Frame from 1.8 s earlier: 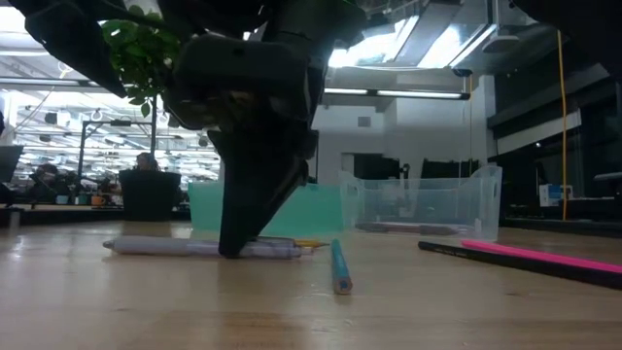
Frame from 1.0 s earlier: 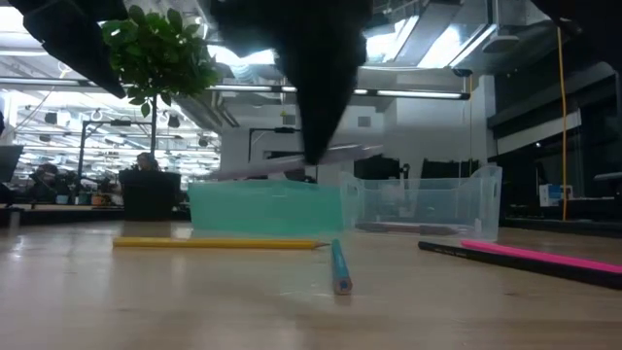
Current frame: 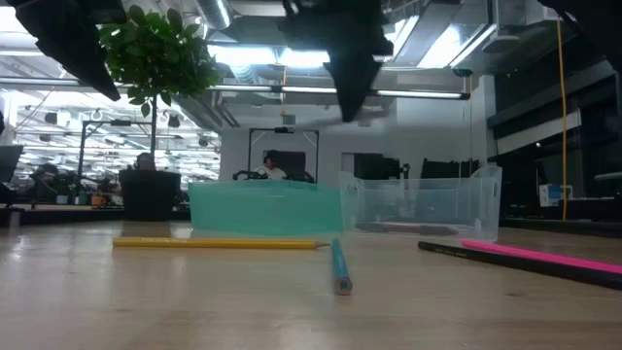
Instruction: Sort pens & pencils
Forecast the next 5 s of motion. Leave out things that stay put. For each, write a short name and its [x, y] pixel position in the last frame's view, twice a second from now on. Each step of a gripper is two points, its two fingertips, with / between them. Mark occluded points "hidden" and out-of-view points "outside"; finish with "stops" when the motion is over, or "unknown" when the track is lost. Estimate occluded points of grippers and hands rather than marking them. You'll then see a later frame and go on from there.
lavender pen: [344, 121] [422, 144] [429, 185] [419, 206] [415, 218] [414, 225] stops
robot's right gripper: [355, 106]/[357, 106] [436, 122]/[438, 121] [437, 172]/[438, 171] [426, 187]/[429, 186] [421, 188]/[424, 185] [421, 188]/[424, 186] [416, 167]/[419, 165] [377, 67]/[380, 71] [523, 140]/[525, 141] [531, 178]/[536, 179] [552, 182]/[559, 183]

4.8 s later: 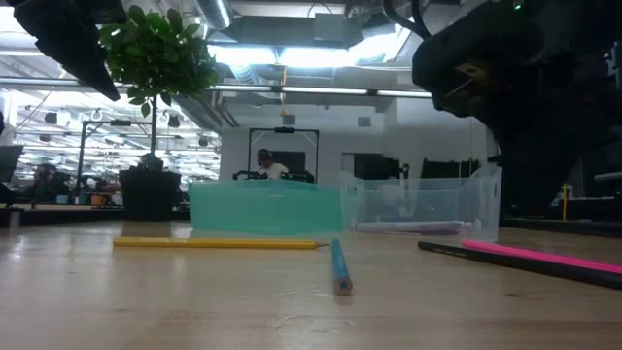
robot's right gripper: [545, 182]/[551, 183] [556, 182]/[563, 183] [540, 182]/[548, 183] [584, 226]/[593, 228] [557, 200]/[567, 202] [564, 197]/[575, 200] [595, 191]/[607, 194] [501, 117]/[503, 119] outside outside outside

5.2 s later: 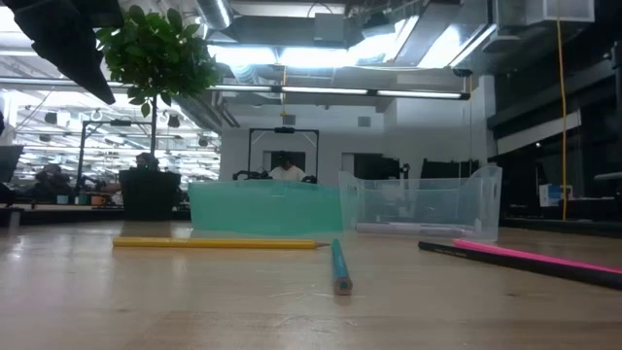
robot's right gripper: outside outside outside [497, 162]/[529, 160] [508, 190]/[539, 184] [530, 210]/[557, 199] [520, 221]/[547, 209] [529, 242]/[552, 230] [538, 241]/[543, 238] [545, 220]/[545, 219] [531, 185]/[531, 185]

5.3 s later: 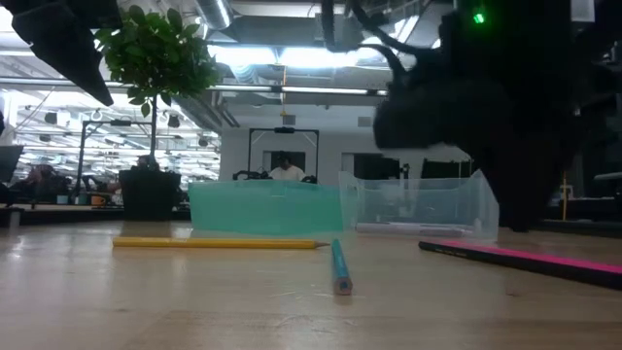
black pencil: [533, 265] [530, 265] [527, 265] [525, 264] [525, 264] [521, 266] [514, 268] [508, 269] [502, 270] [478, 260] [477, 256]
robot's right gripper: [537, 199]/[543, 196] [552, 231]/[573, 217] [553, 207]/[572, 194] [503, 201]/[525, 193] [483, 208]/[507, 202] [497, 245]/[520, 236] [502, 257]/[522, 249] [509, 255]/[512, 254] [485, 235]/[486, 235] [446, 215]/[446, 215] [444, 211]/[444, 211]

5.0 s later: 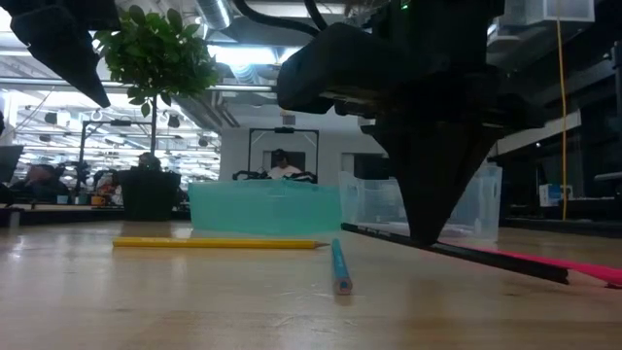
black pencil: [477, 256] hidden hidden [244, 234] [244, 234] [244, 234] [244, 234] [244, 234] [244, 234] [240, 234] [235, 234]
robot's left gripper: [107, 107]/[106, 105] [107, 107]/[106, 105] [107, 107]/[106, 105] [106, 107]/[105, 106] [98, 125]/[96, 125] stops
robot's right gripper: [444, 211]/[444, 211] [380, 126]/[380, 126] [321, 112]/[321, 112] [277, 109]/[283, 112] [259, 152]/[276, 159] [238, 176]/[259, 184] [245, 202]/[265, 209] [240, 213]/[260, 220] [247, 216]/[252, 217] [246, 214]/[248, 215] [231, 211]/[244, 215]

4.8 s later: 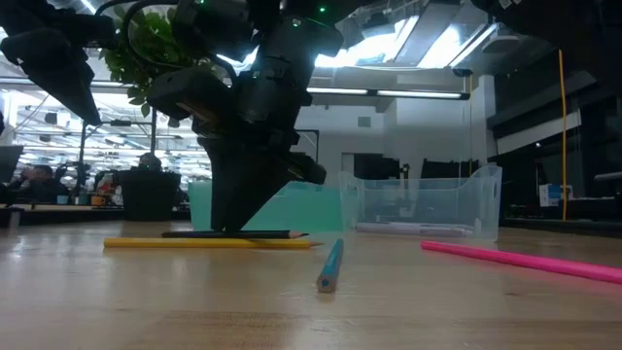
black pencil: [235, 234] [235, 234] [233, 235] [219, 225] [242, 188] [274, 145] [286, 154] hidden hidden hidden hidden
robot's left gripper: [98, 125]/[96, 124] [99, 125]/[96, 124] [99, 125]/[96, 124] [99, 125]/[96, 124] [98, 125]/[96, 124] [99, 124]/[97, 124] [105, 122]/[103, 121] [115, 117]/[114, 114] stops
robot's right gripper: [232, 211]/[243, 215] [231, 222]/[244, 226] [236, 244]/[240, 245] [226, 226]/[229, 227] [216, 141]/[219, 143] [276, 135]/[277, 135] [295, 145]/[295, 144] [280, 159]/[280, 159] [275, 178]/[275, 177] [272, 166]/[273, 162] [248, 103]/[248, 110]

